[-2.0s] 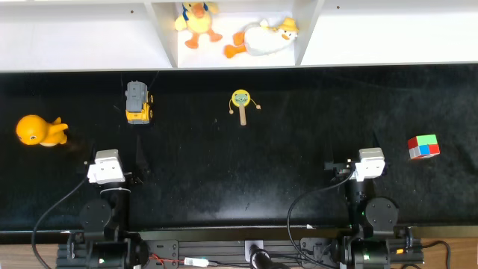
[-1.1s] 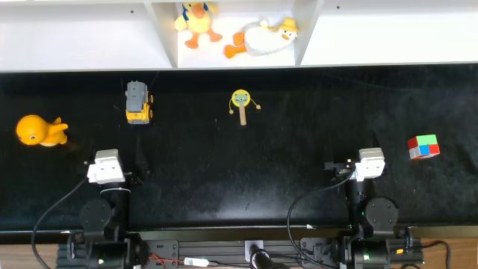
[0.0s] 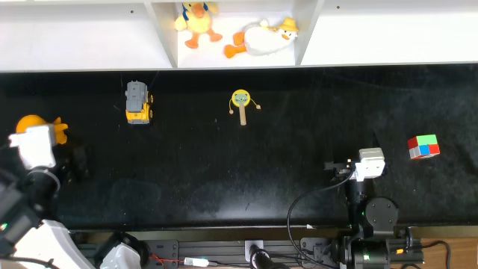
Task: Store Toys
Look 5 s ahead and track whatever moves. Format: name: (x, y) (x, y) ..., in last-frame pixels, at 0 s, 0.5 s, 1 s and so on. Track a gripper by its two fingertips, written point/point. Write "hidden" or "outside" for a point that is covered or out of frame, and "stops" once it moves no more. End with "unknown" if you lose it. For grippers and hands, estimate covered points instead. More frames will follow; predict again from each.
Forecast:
orange dinosaur toy: (41, 132) (41, 132) (41, 132) (41, 132) (41, 132) (40, 130) (36, 125) (27, 66) (36, 52) (38, 46) (37, 47)
left gripper: (42, 145)/(84, 148) (25, 149)/(67, 150) (27, 147)/(69, 151) (24, 140)/(62, 144) (22, 133)/(55, 137) (19, 127)/(45, 131) (15, 123)/(32, 128) (4, 64)/(22, 69) (15, 46)/(33, 51) (16, 42)/(34, 46) (15, 42)/(32, 46)

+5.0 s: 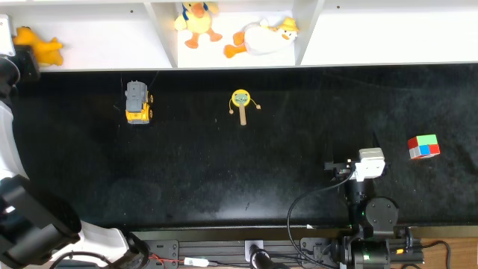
orange dinosaur toy: (37, 47) (41, 42) stops
grey and yellow toy truck: (138, 103) (138, 103) (138, 103) (138, 103) (138, 103) (138, 103) (138, 103) (139, 102) (136, 101) (130, 91) (128, 67)
left gripper: (15, 42)/(32, 46) (22, 36)/(39, 41) (26, 33)/(44, 37) (24, 36)/(53, 41) (31, 62)/(74, 66) (69, 98)/(112, 101) (106, 99)/(147, 103) (115, 95)/(148, 99) (120, 95)/(143, 100) (113, 87)/(137, 92) (111, 66)/(137, 70)

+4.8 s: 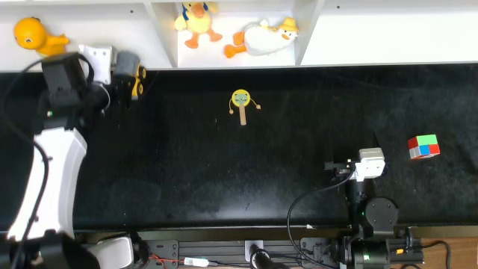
grey and yellow toy truck: (127, 76) (130, 54) (132, 41) stops
left gripper: (111, 73)/(134, 78) (111, 55)/(141, 60) (105, 62)/(143, 65) (104, 108)/(148, 111) (117, 138)/(161, 141) (112, 138)/(157, 140) (108, 138)/(152, 138) stops
right gripper: (330, 134)/(374, 131) (330, 134)/(374, 131) (330, 134)/(374, 131) (330, 134)/(374, 131) (330, 134)/(374, 131) (330, 134)/(374, 131) (330, 134)/(374, 131) (330, 132)/(374, 130) (308, 127)/(352, 127) (257, 119)/(295, 119) (228, 112)/(257, 112)

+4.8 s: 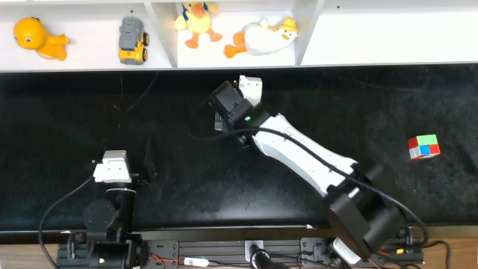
right gripper: (227, 112)/(258, 112) (231, 113)/(254, 113) (234, 113)/(250, 113) (238, 113)/(245, 113) (237, 112)/(242, 112) (255, 116)/(260, 116) (323, 118)/(329, 118) (334, 95)/(341, 95) (330, 74)/(342, 74) (326, 53)/(342, 53) (336, 99)/(360, 99)

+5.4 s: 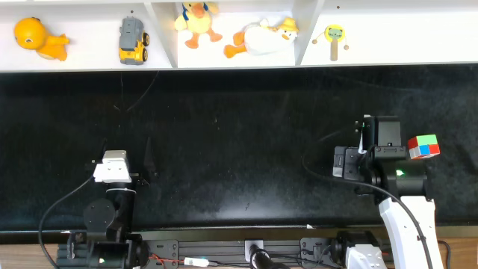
multicoloured puzzle cube: (423, 146) (423, 146) (423, 146) (423, 146) (423, 146) (423, 146) (423, 146) (425, 135) (438, 94) (436, 54) (415, 39)
right gripper: (347, 149)/(377, 150) (360, 132)/(396, 134) (414, 155)/(448, 164) (412, 151)/(446, 159) (410, 147)/(445, 154) (408, 143)/(443, 149) (414, 143)/(437, 148) (416, 132)/(439, 137) (429, 91)/(452, 97) (427, 51)/(450, 57) (406, 36)/(429, 42)

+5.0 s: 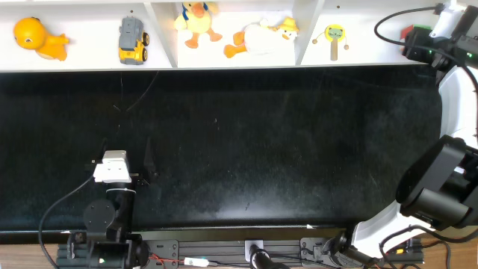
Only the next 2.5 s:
right gripper: (406, 36)/(429, 42) (395, 52)/(432, 61) (385, 90)/(426, 97) (344, 126)/(388, 125) (341, 133)/(385, 132) (341, 133)/(385, 132)

